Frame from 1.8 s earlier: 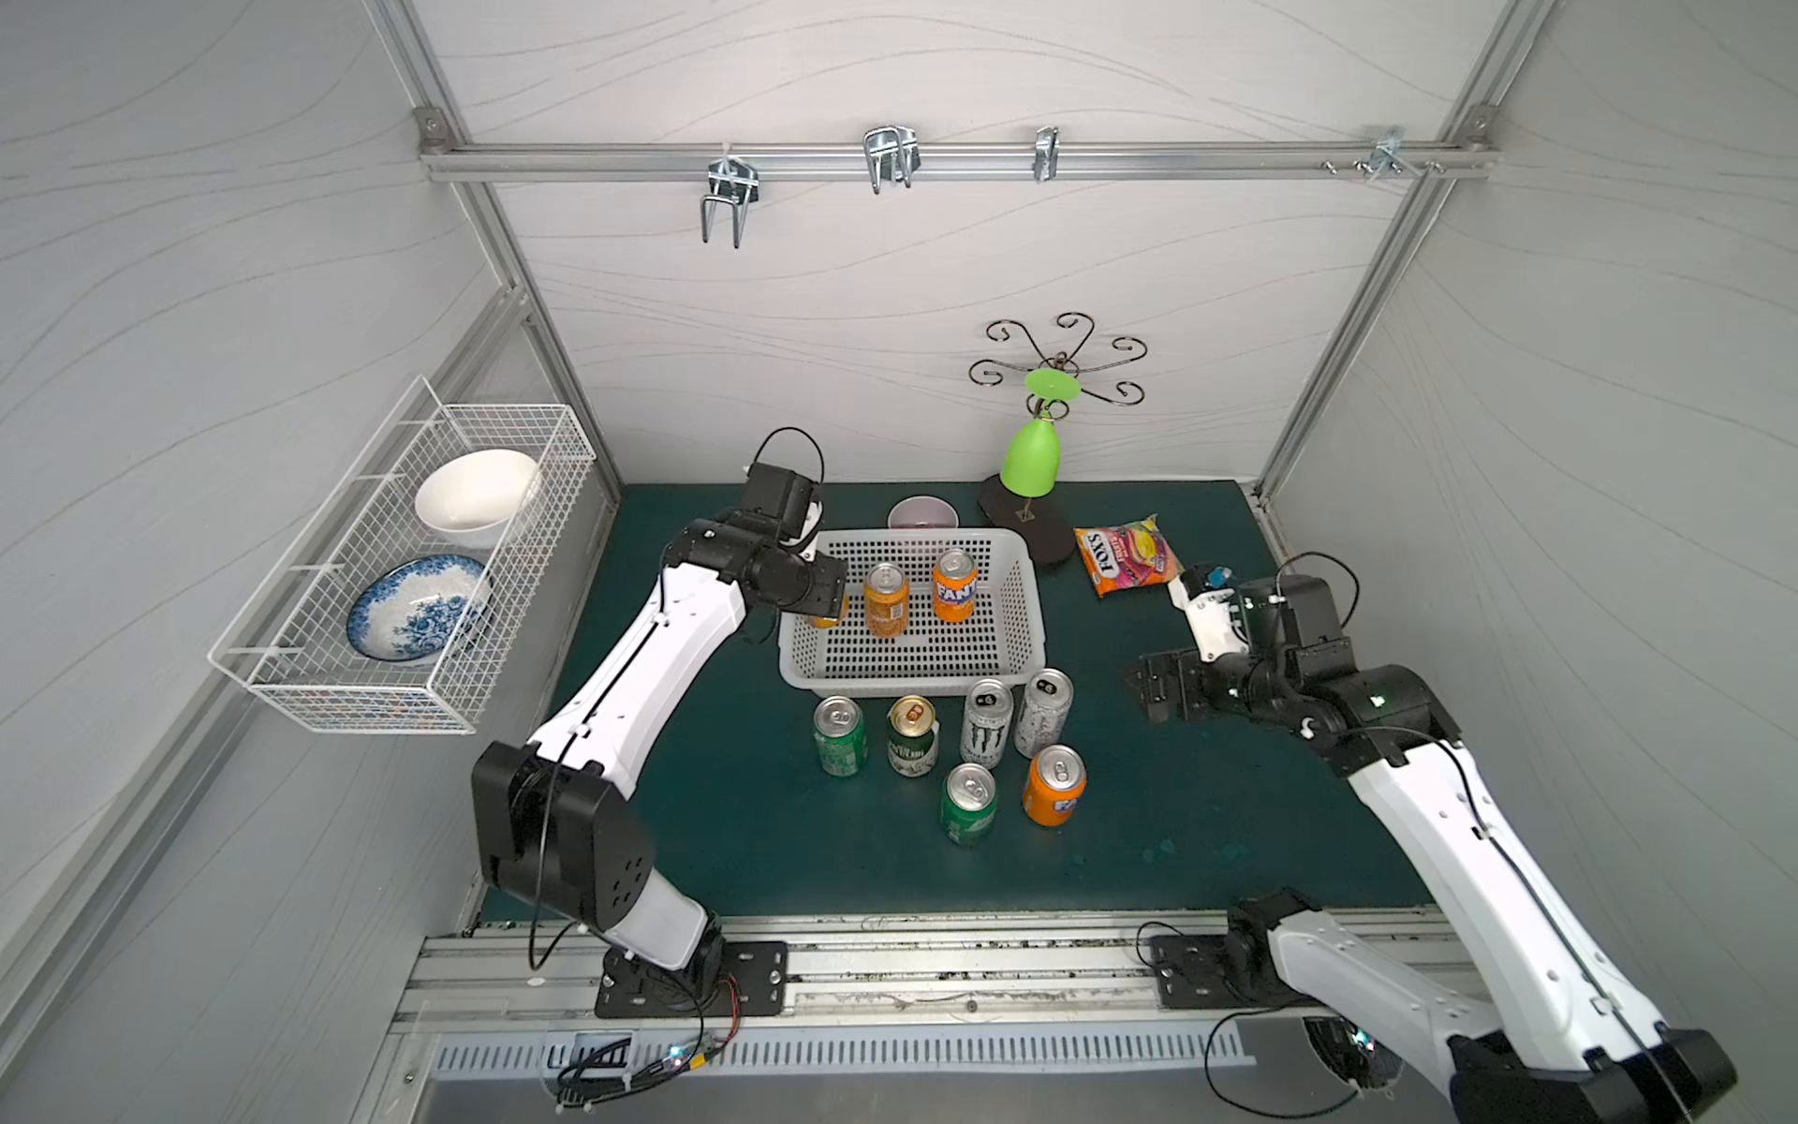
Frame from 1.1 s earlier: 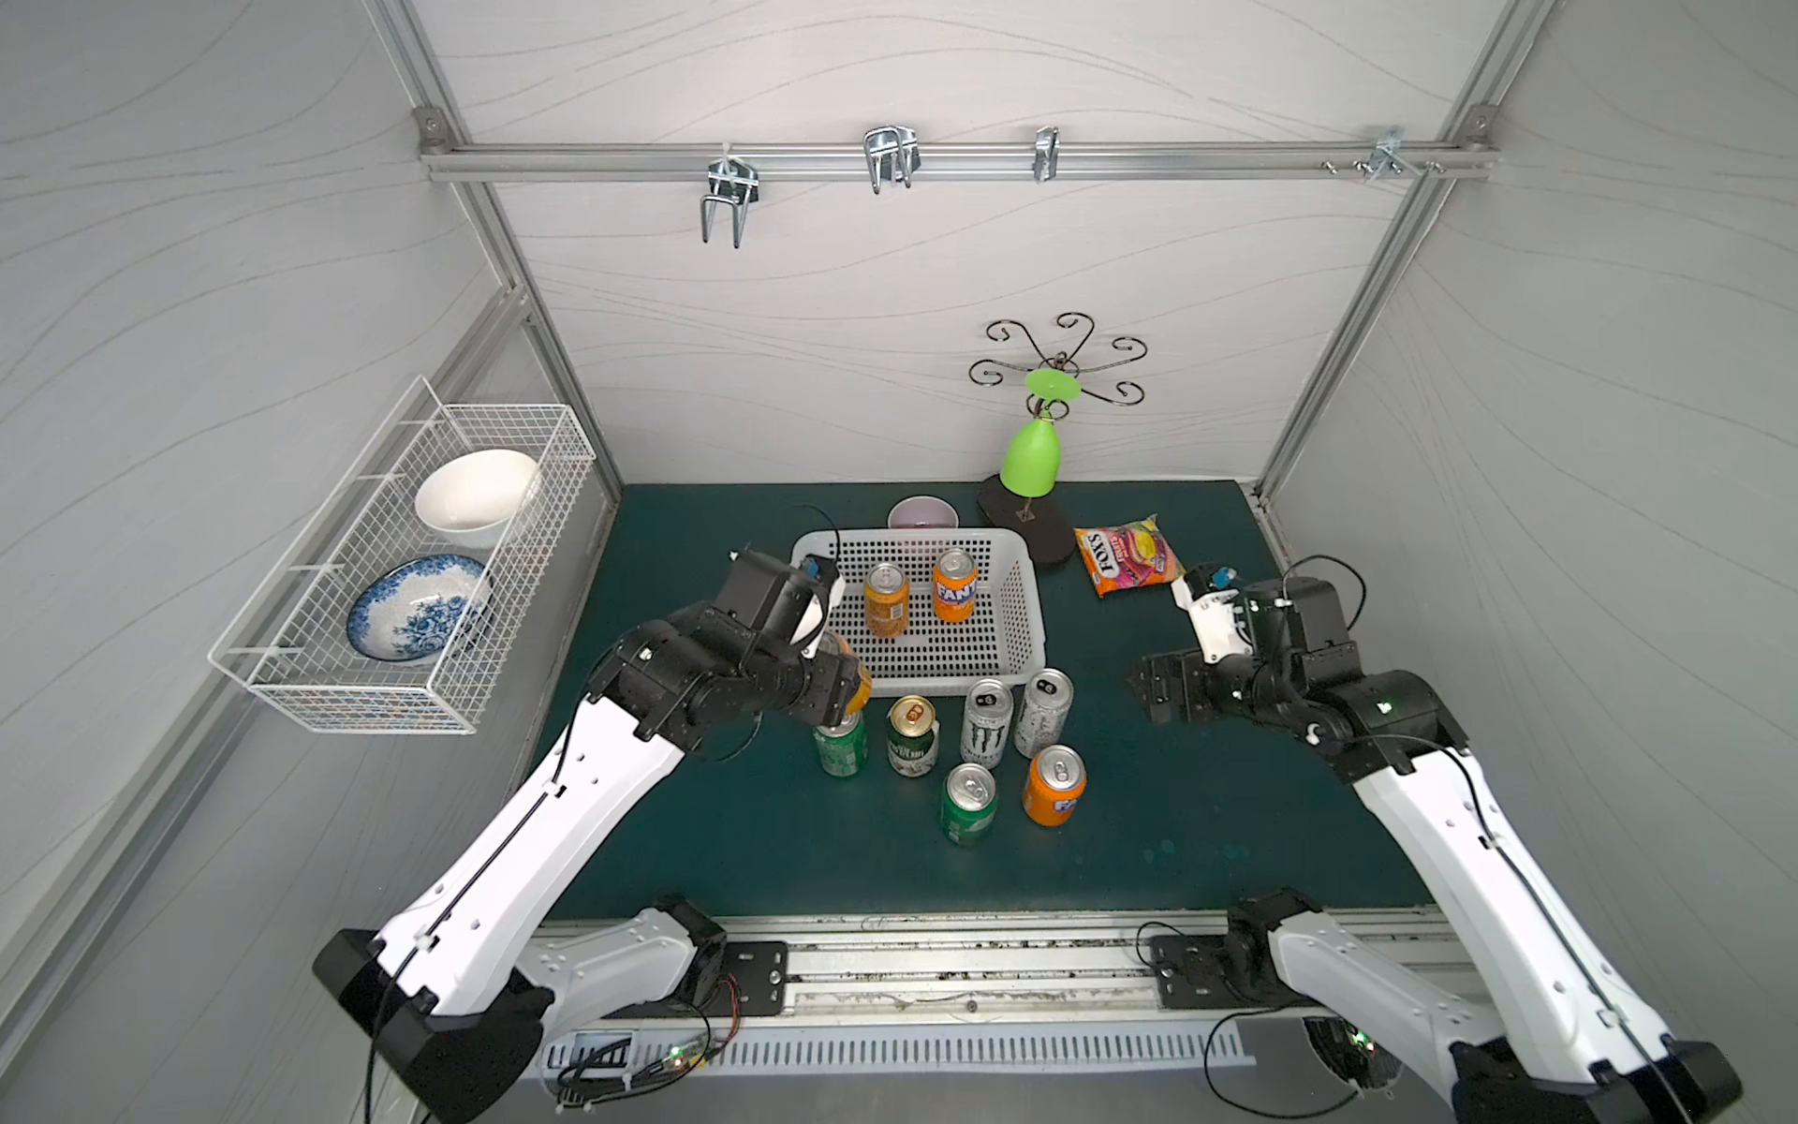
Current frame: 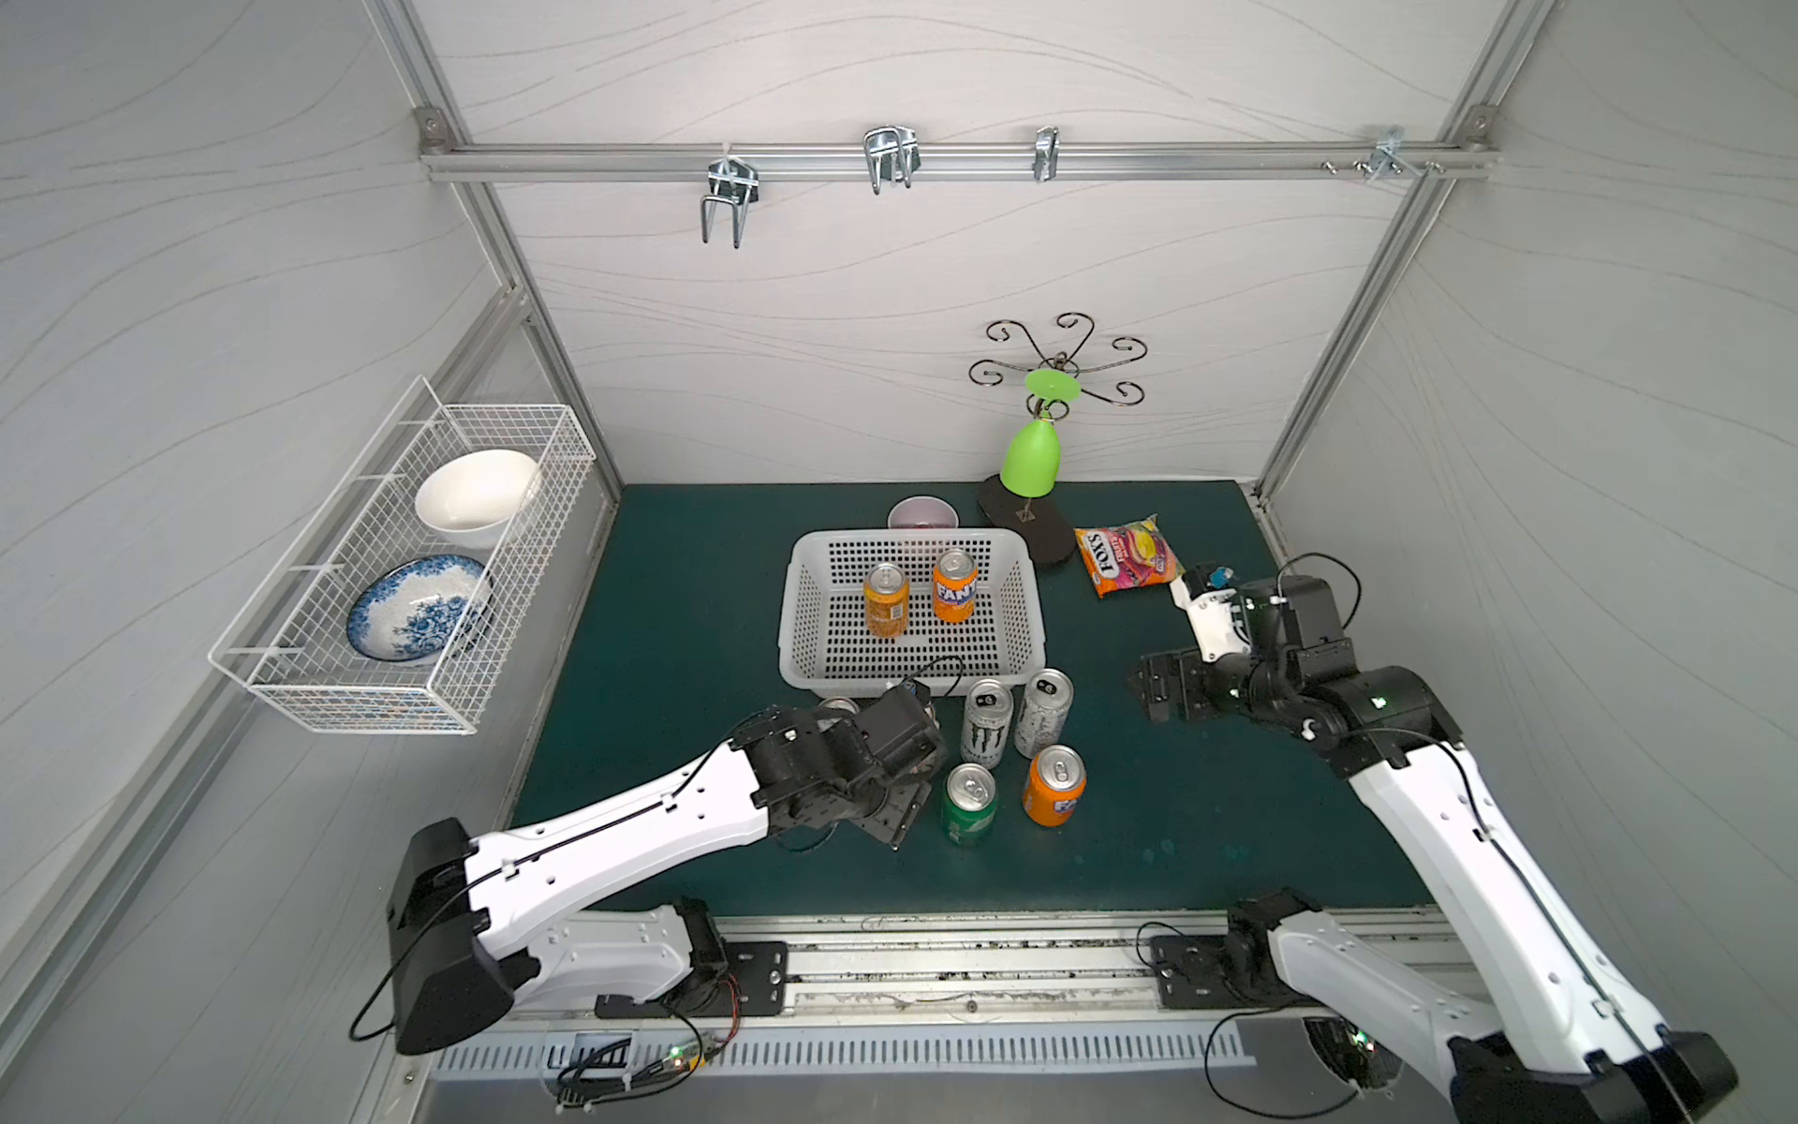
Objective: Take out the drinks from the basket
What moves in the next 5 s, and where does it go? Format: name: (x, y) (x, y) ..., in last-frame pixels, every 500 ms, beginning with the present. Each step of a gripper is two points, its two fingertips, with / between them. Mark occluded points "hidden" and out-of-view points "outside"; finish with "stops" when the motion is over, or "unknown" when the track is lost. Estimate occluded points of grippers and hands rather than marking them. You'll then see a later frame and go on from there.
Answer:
left gripper: (896, 846)/(930, 787) (913, 851)/(941, 798) (916, 858)/(944, 801) (917, 860)/(946, 801) (918, 851)/(949, 784) (902, 805)/(931, 740) (865, 744)/(877, 677) (852, 717)/(857, 655) stops
right gripper: (1149, 719)/(1132, 666) (1149, 719)/(1132, 666) (1149, 719)/(1132, 666) (1149, 719)/(1132, 666) (1148, 716)/(1131, 663) (1141, 700)/(1124, 647) (1075, 669)/(1055, 617) (971, 619)/(952, 573) (935, 601)/(918, 559) (938, 606)/(921, 564) (941, 608)/(926, 571)

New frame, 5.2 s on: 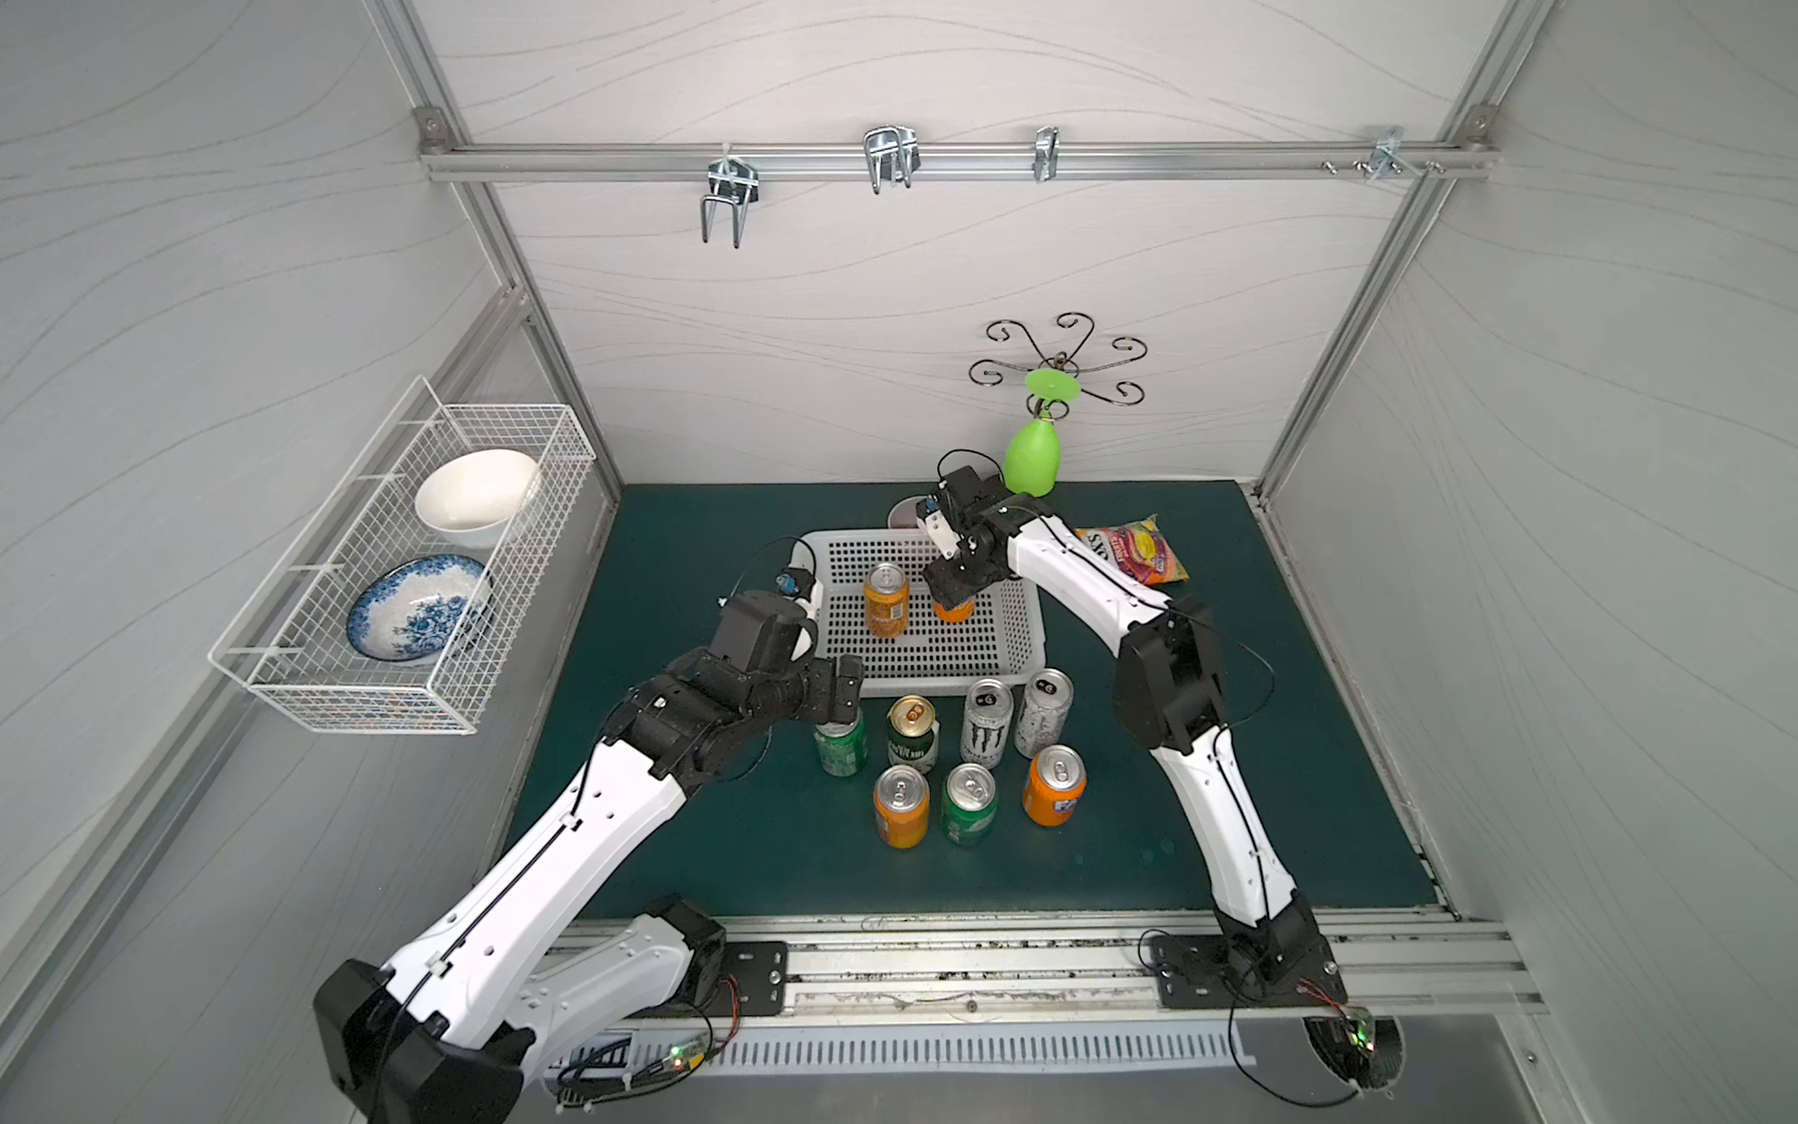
orange Fanta can: (952, 584) (959, 567) (971, 556) (1008, 568) (1077, 611) (1125, 682) (1123, 706) (1113, 709) stops
right gripper: (941, 607)/(927, 573) (948, 588)/(934, 550) (964, 581)/(947, 539) (1009, 602)/(988, 555) (1083, 652)/(1061, 600) (1127, 720)/(1105, 669) (1122, 737)/(1101, 687) (1108, 734)/(1090, 686) (1100, 739)/(1086, 695) stops

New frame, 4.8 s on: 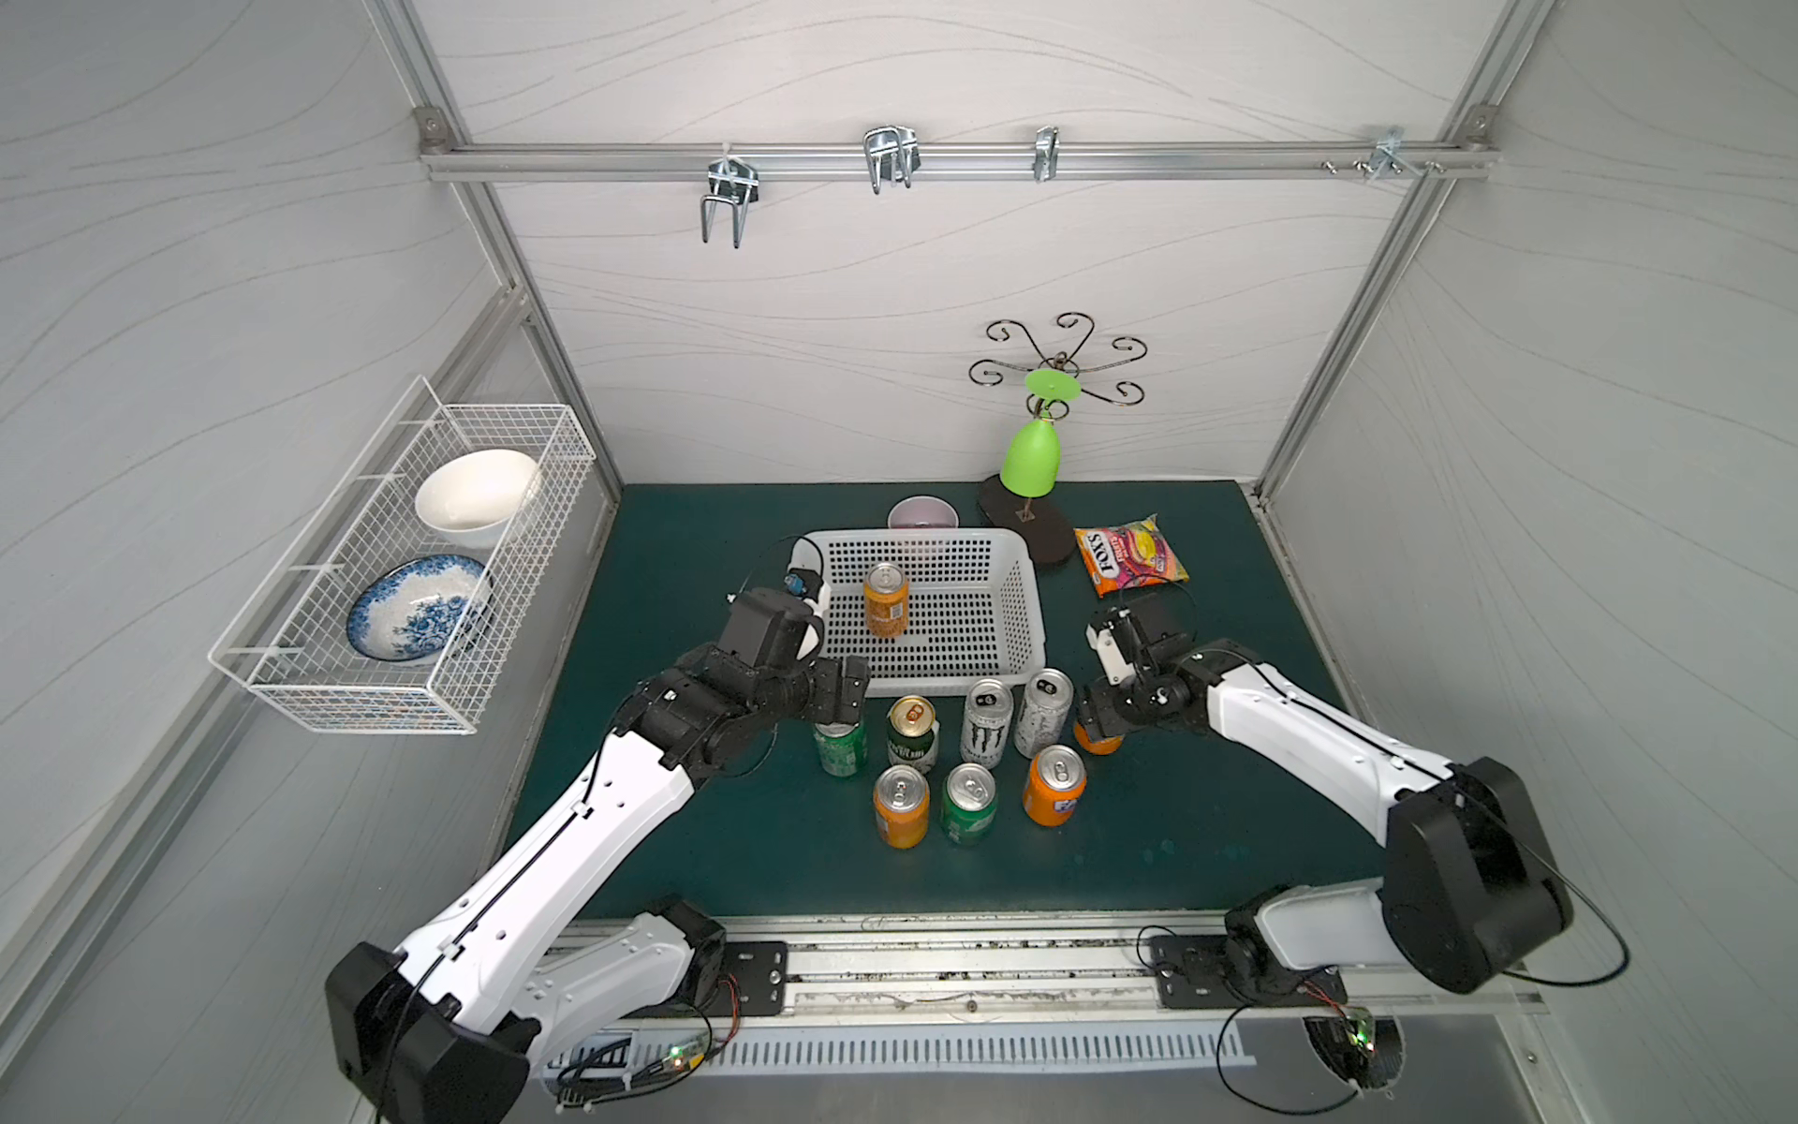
orange soda can: (888, 599) (888, 599) (888, 599) (888, 599) (888, 599) (888, 599) (887, 600) (883, 603) (872, 586) (838, 597) (788, 687)
left gripper: (860, 719)/(868, 660) (863, 717)/(871, 658) (876, 681)/(884, 623) (890, 631)/(899, 575) (906, 604)/(917, 554) (916, 607)/(924, 559) (914, 613)/(923, 567) (909, 615)/(917, 572) (893, 603)/(901, 557) (851, 623)/(860, 571) (796, 721)/(808, 658)
right gripper: (1087, 745)/(1076, 691) (1087, 731)/(1076, 677) (1127, 713)/(1113, 659) (1149, 708)/(1135, 652) stops

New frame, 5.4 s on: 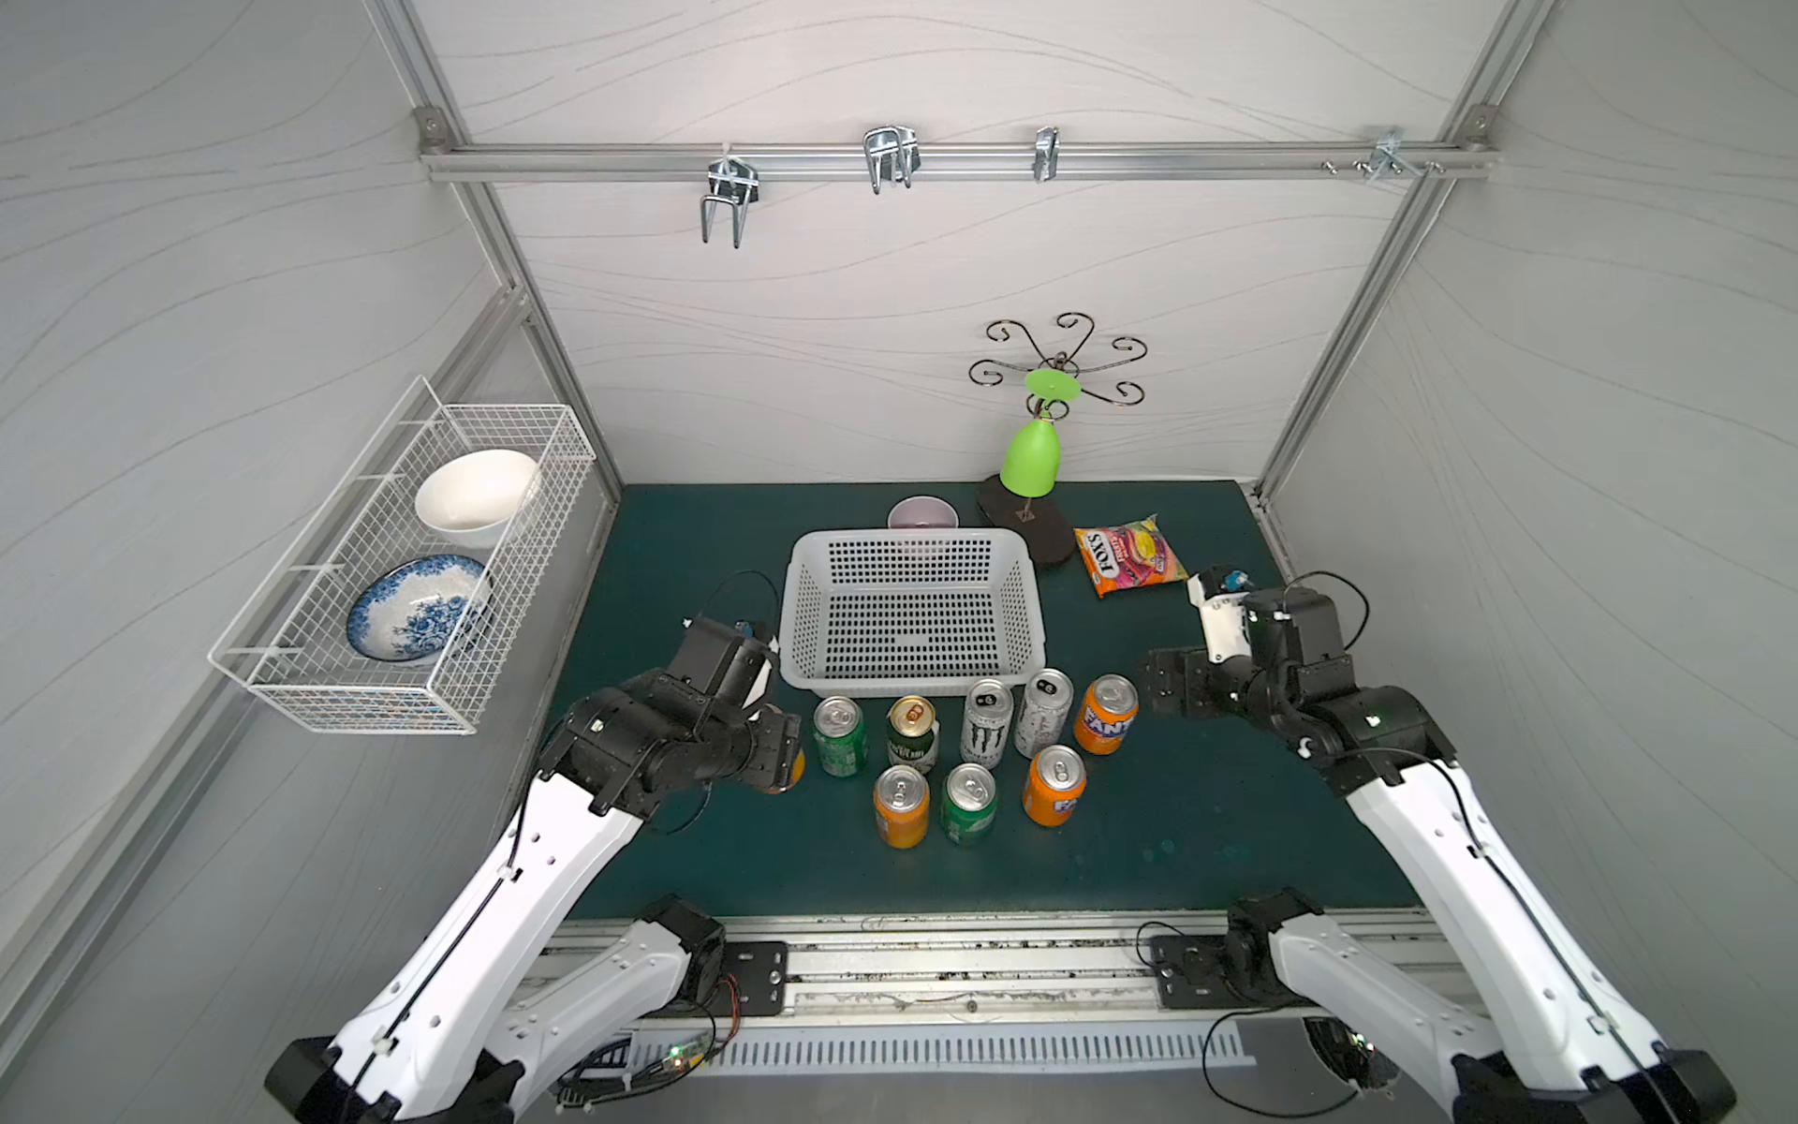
orange soda can: (778, 750) (801, 776) hidden hidden hidden (834, 804) stops
left gripper: (784, 790)/(801, 719) (818, 817)/(834, 749) (848, 829)/(860, 767) (855, 830)/(866, 764) (862, 831)/(873, 762) (868, 832)/(879, 759) (862, 805)/(875, 733) (834, 741)/(842, 674) (771, 679)/(764, 620) (750, 672)/(733, 627) (745, 666)/(725, 621)
right gripper: (1155, 714)/(1146, 655) (1155, 714)/(1146, 655) (1155, 714)/(1146, 655) (1155, 714)/(1146, 655) (1155, 714)/(1146, 655) (1155, 714)/(1146, 655) (1161, 705)/(1154, 646) (1184, 680)/(1183, 623) (1204, 672)/(1213, 625) (1172, 688)/(1180, 643) (1143, 686)/(1146, 646)

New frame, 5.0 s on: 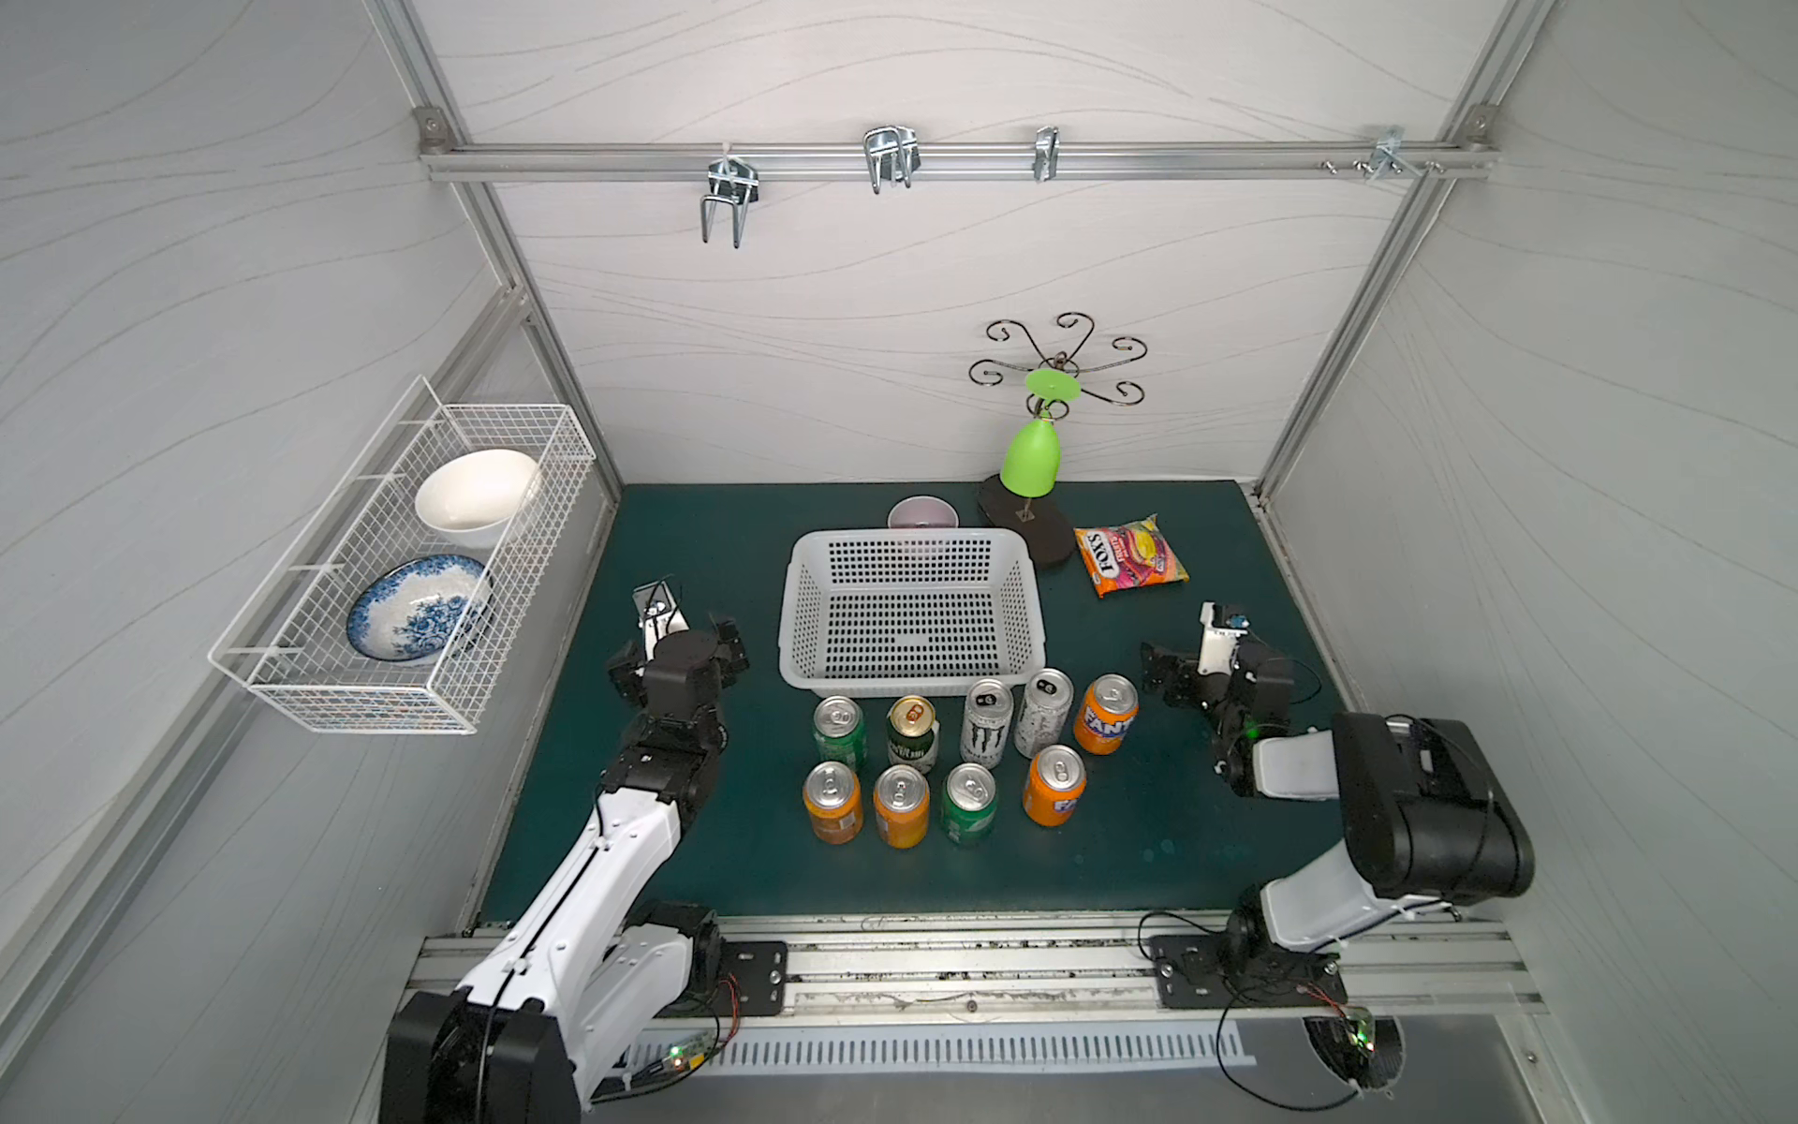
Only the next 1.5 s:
left gripper: (745, 666)/(725, 621) (745, 688)/(728, 646) (773, 700)/(767, 663) (761, 677)/(753, 641)

